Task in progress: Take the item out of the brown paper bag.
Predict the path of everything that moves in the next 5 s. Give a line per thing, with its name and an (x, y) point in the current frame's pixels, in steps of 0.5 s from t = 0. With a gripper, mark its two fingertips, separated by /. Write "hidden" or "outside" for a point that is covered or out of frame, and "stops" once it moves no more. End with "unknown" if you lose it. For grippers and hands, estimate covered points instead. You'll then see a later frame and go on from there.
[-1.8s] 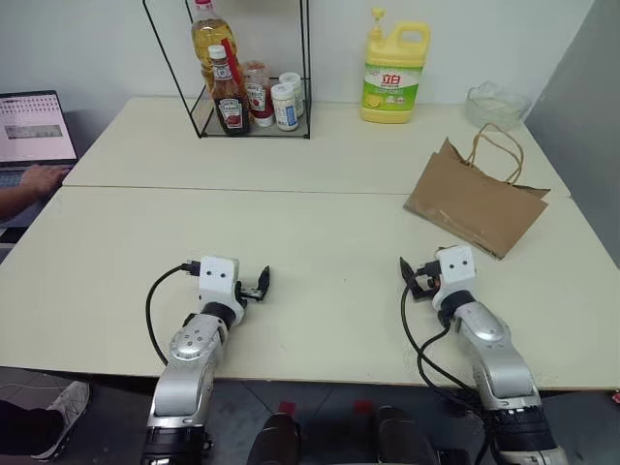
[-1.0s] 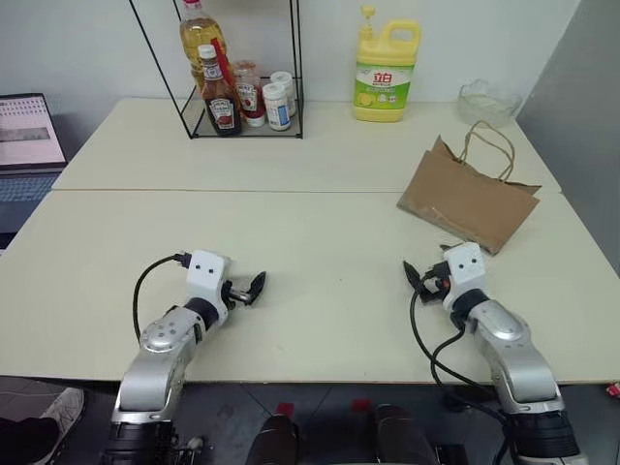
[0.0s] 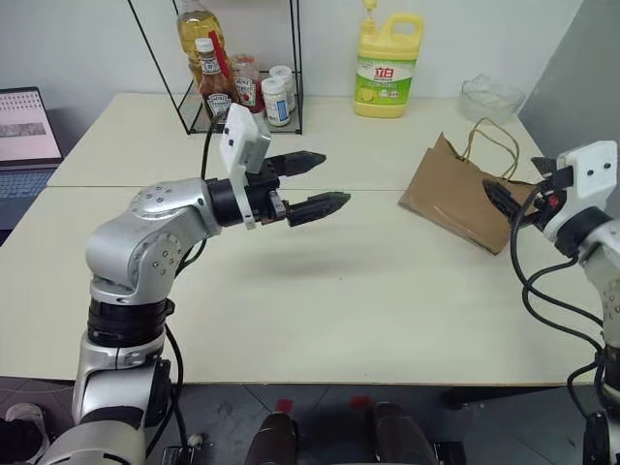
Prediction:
brown paper bag: (468, 196) (467, 193) (468, 190) (452, 175) (400, 165) (341, 178) (318, 183) (317, 191) (317, 195) (318, 194) (326, 194)
left gripper: (326, 157)/(351, 196) (339, 157)/(361, 198) (334, 161)/(357, 200) (321, 180)/(345, 216) (294, 208)/(323, 238) (266, 220)/(302, 243) (253, 222)/(291, 243) (251, 221)/(289, 242) (253, 220)/(291, 242) (256, 214)/(292, 236) (240, 151)/(280, 173)
right gripper: (482, 179)/(531, 159) (447, 155)/(483, 132) (453, 147)/(468, 137) (442, 128)/(447, 124) (386, 116)/(390, 112) (316, 132)/(320, 128) (288, 140)/(291, 136) (283, 146)/(287, 142) (282, 153)/(292, 144) (310, 173)/(326, 146) (358, 198)/(383, 163)

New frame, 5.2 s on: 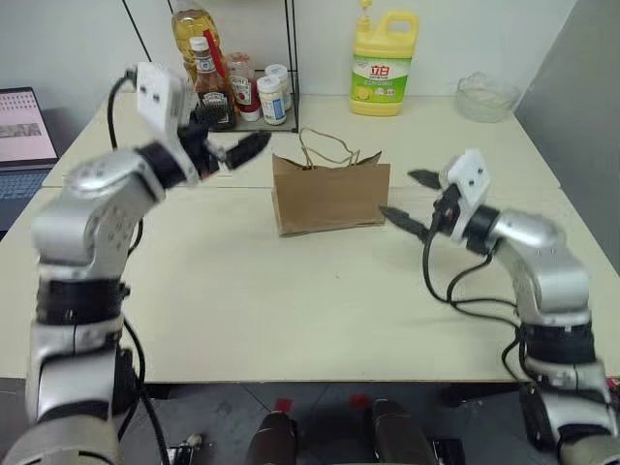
brown paper bag: (330, 194) (324, 197) (327, 211) (329, 222) (331, 233) (332, 239) (332, 244) (335, 238) (335, 230) stops
left gripper: (229, 111)/(271, 133) (250, 126)/(292, 145) (300, 175)/(311, 212) (313, 211)/(313, 252) (326, 248)/(314, 292) (338, 268)/(321, 315) (346, 285)/(335, 312) (341, 262)/(339, 266) (342, 236)/(341, 241) (341, 233)/(341, 238) (342, 230)/(342, 235)
right gripper: (378, 207)/(407, 173) (392, 199)/(431, 175) (408, 200)/(447, 177) (407, 216)/(443, 191) (406, 232)/(440, 206) (406, 239)/(440, 213) (408, 238)/(442, 213) (422, 270)/(449, 234) (395, 331)/(398, 284) (366, 328)/(362, 290) (356, 308)/(354, 281)

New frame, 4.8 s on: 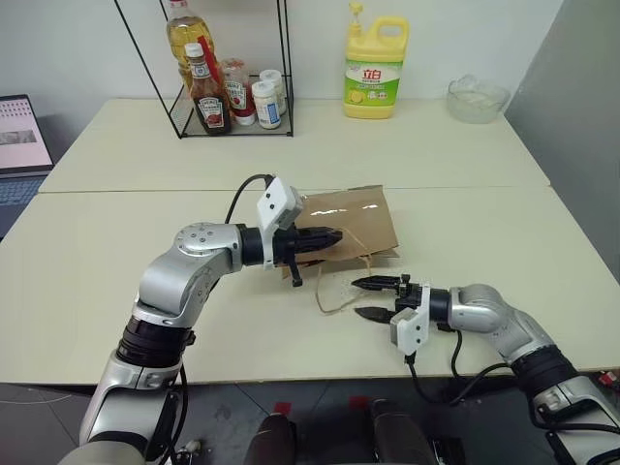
left gripper: (343, 232)/(342, 236) (341, 229)/(341, 234) (340, 226)/(340, 231) (338, 223)/(338, 228) (338, 222)/(338, 227) (338, 220)/(338, 225) (336, 182)/(336, 187) (334, 156)/(334, 161) (334, 156)/(334, 161) (335, 159)/(335, 164) (335, 162)/(335, 167)
right gripper: (354, 309)/(351, 283) (360, 306)/(358, 277) (366, 303)/(366, 272) (375, 304)/(373, 274) (362, 295)/(361, 277) (349, 286)/(348, 279) (345, 290)/(345, 286) (351, 306)/(349, 285) (351, 298)/(351, 269) (343, 270)/(351, 246) (336, 242)/(350, 223)

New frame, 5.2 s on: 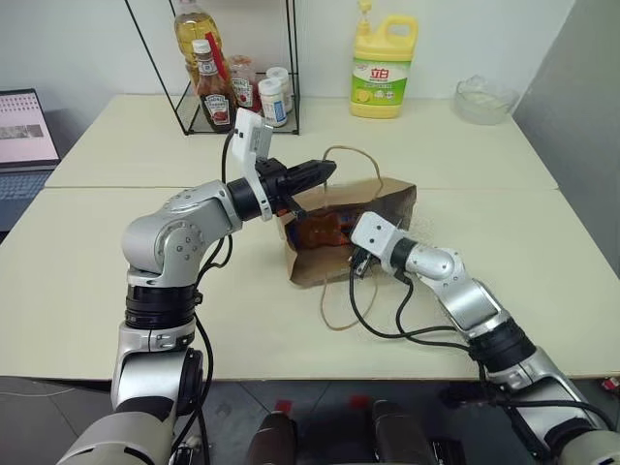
brown paper bag: (347, 231) (342, 231) (342, 229) (342, 227) (341, 222) (342, 221) (343, 220) (344, 220) (338, 209) (332, 199) (332, 192)
orange soda bottle: (330, 230) (329, 230) (335, 231) (339, 236) (354, 242) (398, 244) (441, 245) (477, 246) (481, 248) (485, 249) (491, 252)
left gripper: (335, 163)/(335, 168) (338, 163)/(338, 168) (338, 163)/(338, 168) (336, 164)/(336, 169) (334, 165)/(334, 170) (335, 168)/(335, 173) (336, 171)/(336, 176) (337, 173)/(337, 178) (289, 177)/(304, 185) (240, 182)/(271, 191) (205, 205)/(245, 215)
right gripper: (339, 232)/(355, 213) (329, 242)/(335, 215) (326, 242)/(327, 219) (342, 248)/(340, 220) (366, 256)/(361, 220) (406, 258)/(404, 224) (446, 260)/(447, 228) (476, 266)/(484, 230) (454, 250)/(476, 217) (432, 234)/(468, 204) (412, 229)/(455, 203)

